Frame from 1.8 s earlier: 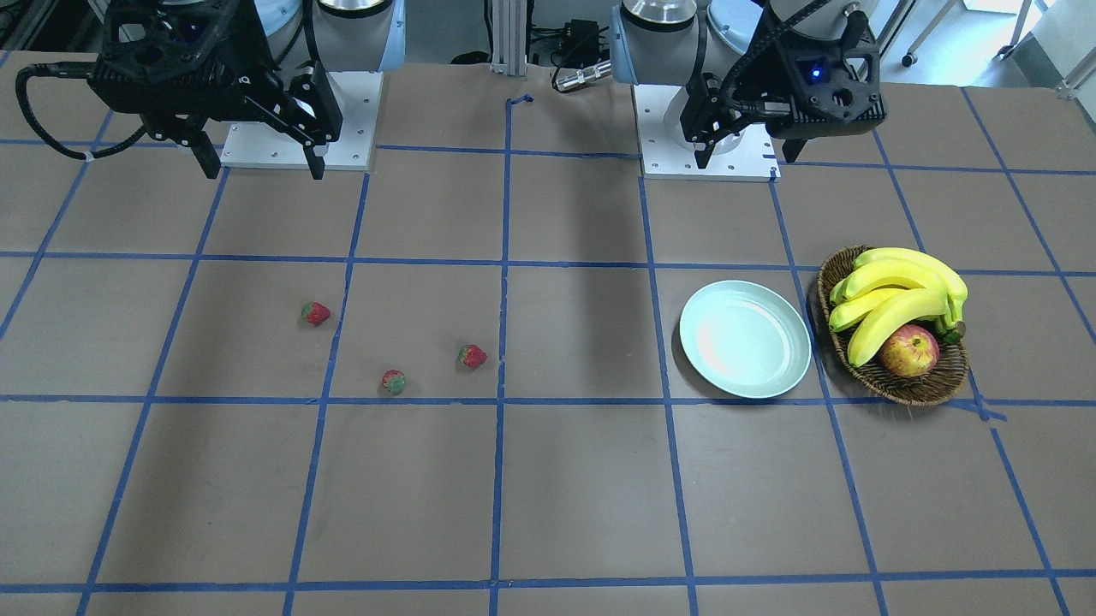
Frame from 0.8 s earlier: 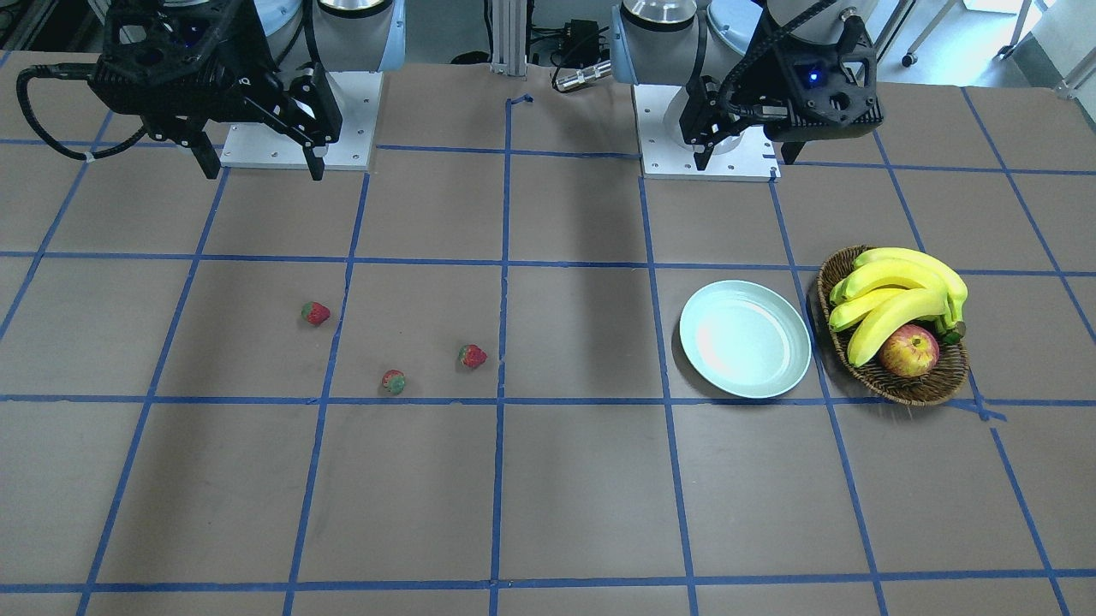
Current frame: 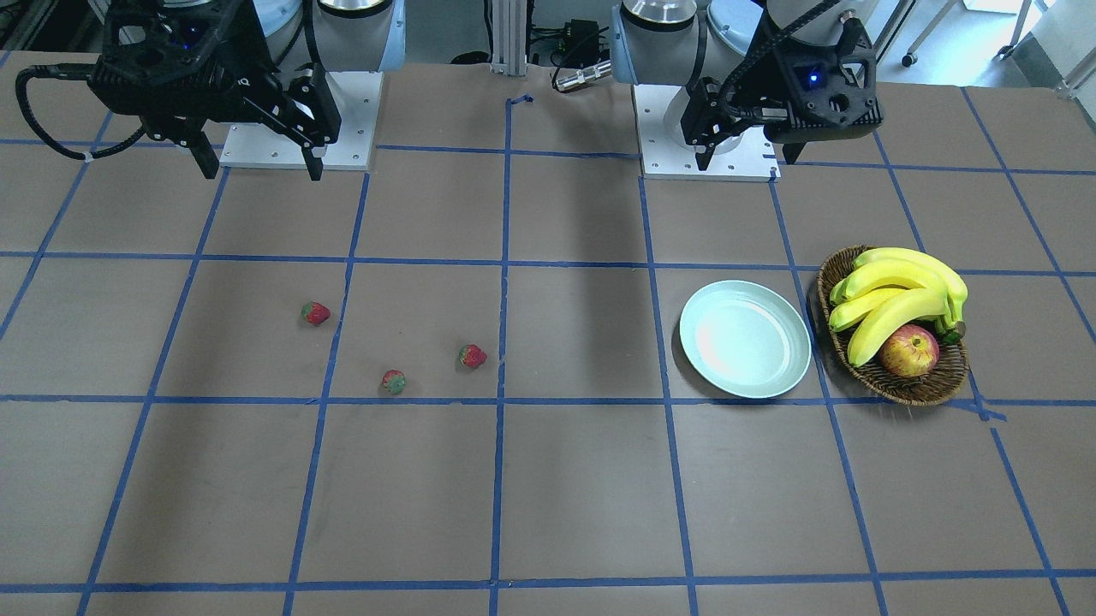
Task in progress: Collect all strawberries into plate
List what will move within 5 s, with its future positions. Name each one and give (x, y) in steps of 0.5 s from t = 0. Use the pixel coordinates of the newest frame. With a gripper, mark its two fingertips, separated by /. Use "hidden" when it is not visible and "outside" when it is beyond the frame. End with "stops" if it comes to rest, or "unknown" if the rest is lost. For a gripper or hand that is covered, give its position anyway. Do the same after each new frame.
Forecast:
robot's right gripper: (315, 176)/(219, 174) (314, 179)/(219, 177) (330, 210)/(241, 209) (347, 256)/(263, 250) (438, 340)/(366, 336) (487, 366)/(431, 364) (495, 365)/(445, 364) (492, 354)/(447, 353) (488, 357)/(464, 356) (532, 355)/(508, 354) (602, 335)/(578, 337)

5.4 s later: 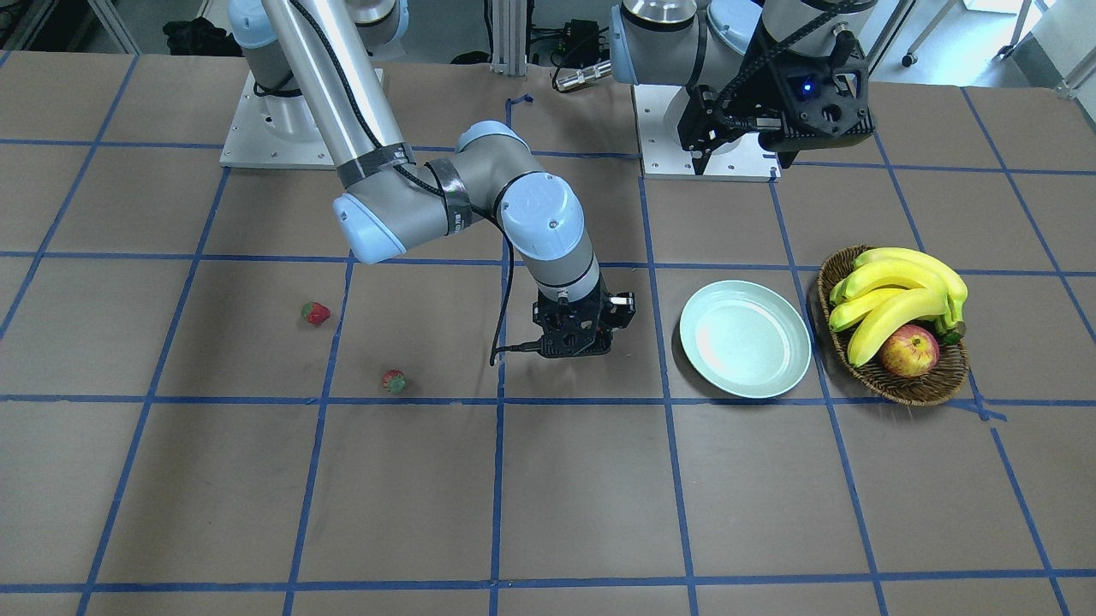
red strawberry: (394, 382) (394, 382) (394, 382) hidden hidden hidden (405, 387) (485, 362) (555, 343) (584, 346) (584, 349)
robot's left gripper: (778, 163)/(700, 170) (778, 166)/(700, 172) (777, 172)/(700, 178) (776, 176)/(699, 183) (774, 181)/(697, 188) (774, 187)/(697, 193) stops
robot's right gripper: (609, 333)/(584, 335) (607, 333)/(548, 337) (533, 368)/(467, 371) (439, 389)/(375, 391) (423, 373)/(371, 378) (412, 371)/(382, 373) (406, 375)/(396, 376) (474, 358)/(465, 358) (567, 322)/(558, 323) (594, 316)/(577, 317) (535, 332)/(473, 333)

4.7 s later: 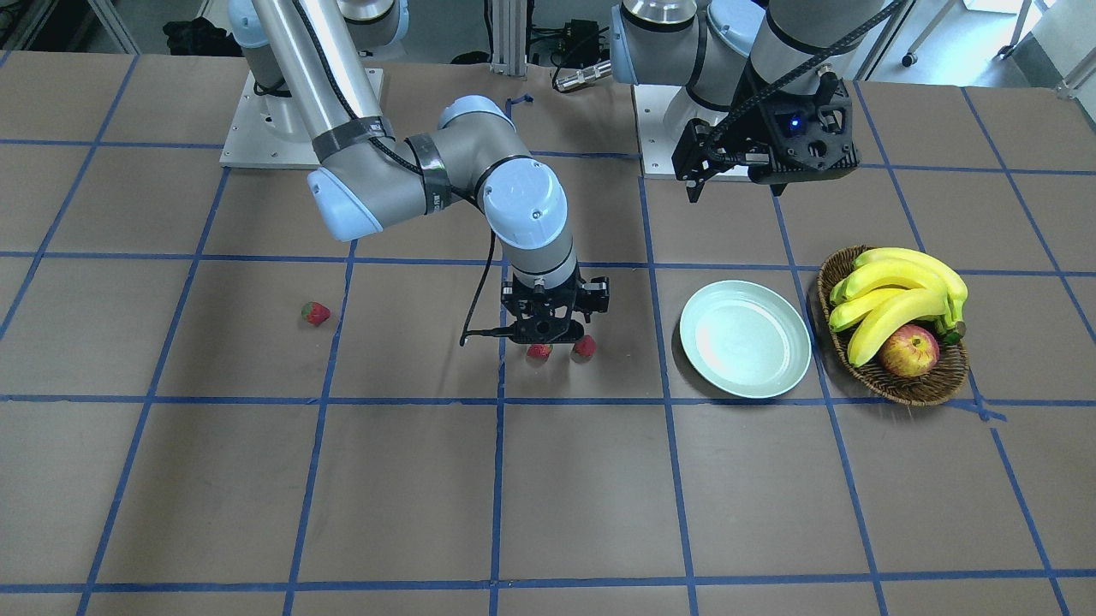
red strawberry: (315, 313) (315, 313) (315, 313) (315, 313) (315, 313) (319, 319) (326, 329) (451, 347) (544, 354) (584, 352) (603, 348)
robot's right gripper: (585, 316)/(544, 318) (464, 348)/(399, 346) (344, 329)/(281, 329) (331, 316)/(272, 317) (334, 314)/(284, 316) (326, 317)/(301, 318) (337, 328)/(313, 330) (464, 345)/(439, 347) (598, 345)/(575, 349) (636, 335)/(613, 337) (641, 334)/(599, 336)

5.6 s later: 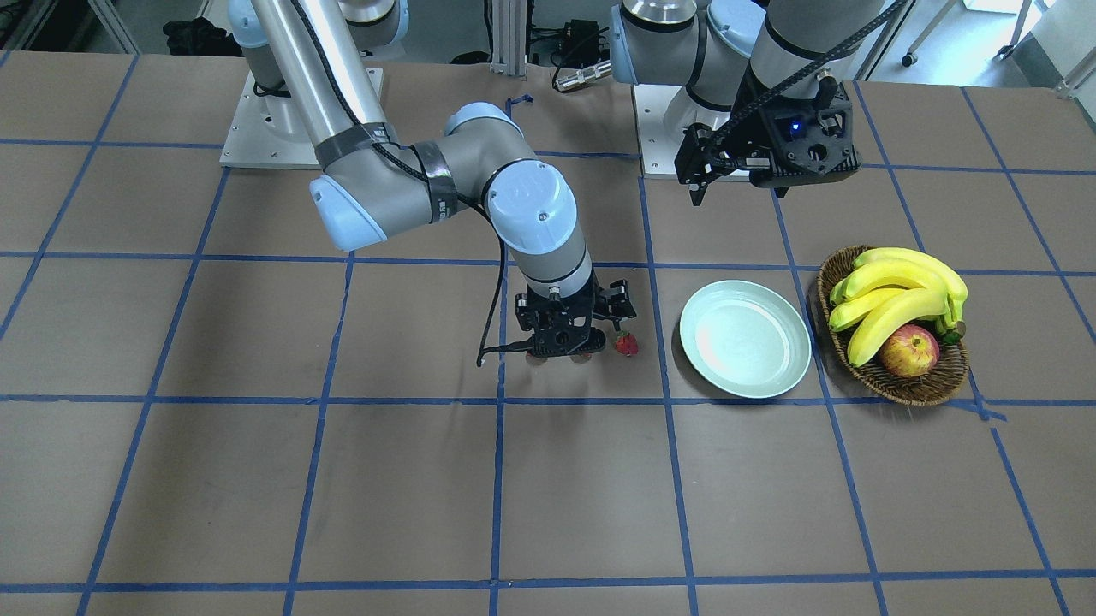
red strawberry: hidden (584, 349) (584, 349) (584, 349) (584, 349) (584, 349) hidden hidden hidden (706, 354) (739, 345)
robot's left gripper: (774, 193)/(698, 200) (776, 197)/(701, 205) (736, 256)/(667, 258) (690, 309)/(625, 292) (641, 337)/(583, 312) (620, 347)/(568, 318) (611, 358)/(563, 330) (601, 354)/(571, 337) (594, 358)/(577, 348) (672, 361)/(652, 352) (760, 344)/(740, 340)
robot's right gripper: (608, 323)/(547, 330) (486, 313)/(416, 317) (383, 250)/(305, 246) (330, 203)/(245, 192) (317, 195)/(224, 185) stops

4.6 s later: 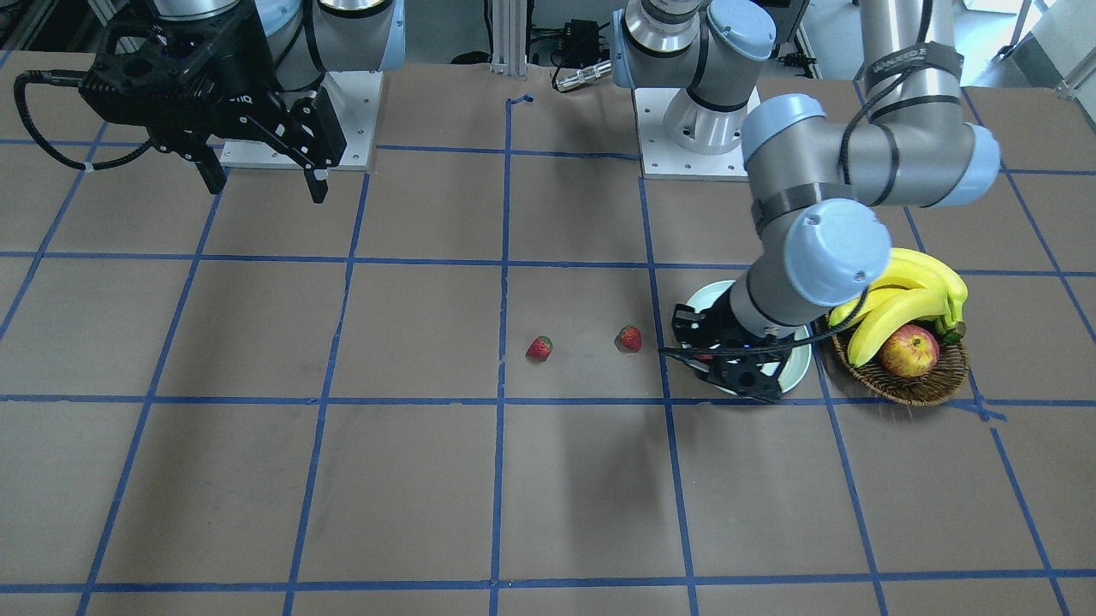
red strawberry: (706, 354) (747, 342) hidden hidden hidden hidden (733, 376) stops
robot's left gripper: (702, 358)/(681, 351) (762, 340)/(742, 336) (767, 327)/(749, 325) (788, 333)/(742, 328) (738, 340)/(682, 349) (657, 323)/(608, 348) (641, 310)/(596, 337) (647, 316)/(601, 344) (642, 322)/(604, 345) (631, 328)/(612, 340) (635, 336)/(619, 346)

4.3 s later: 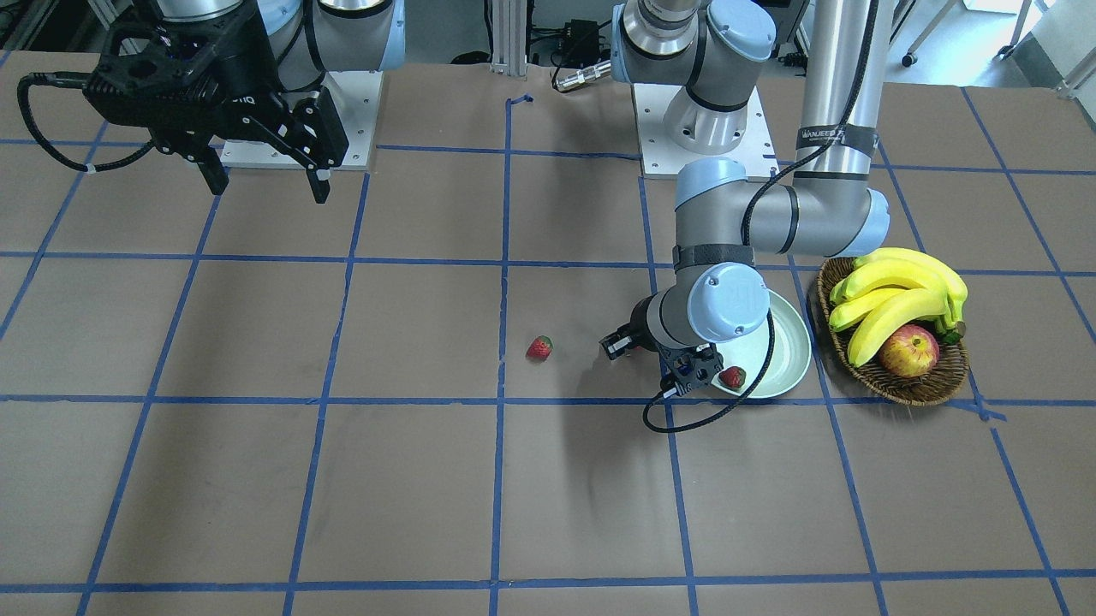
red strawberry: hidden hidden hidden (720, 345) (732, 326) (745, 307) stops
robot's left gripper: (636, 325)/(608, 342) (631, 331)/(615, 341) (662, 347)/(645, 356) (744, 327)/(725, 334) (755, 311)/(737, 317) (765, 309)/(728, 323) (763, 327)/(713, 349) (677, 351)/(620, 363) (608, 350)/(547, 341) (584, 369)/(531, 344) (573, 364)/(526, 337)

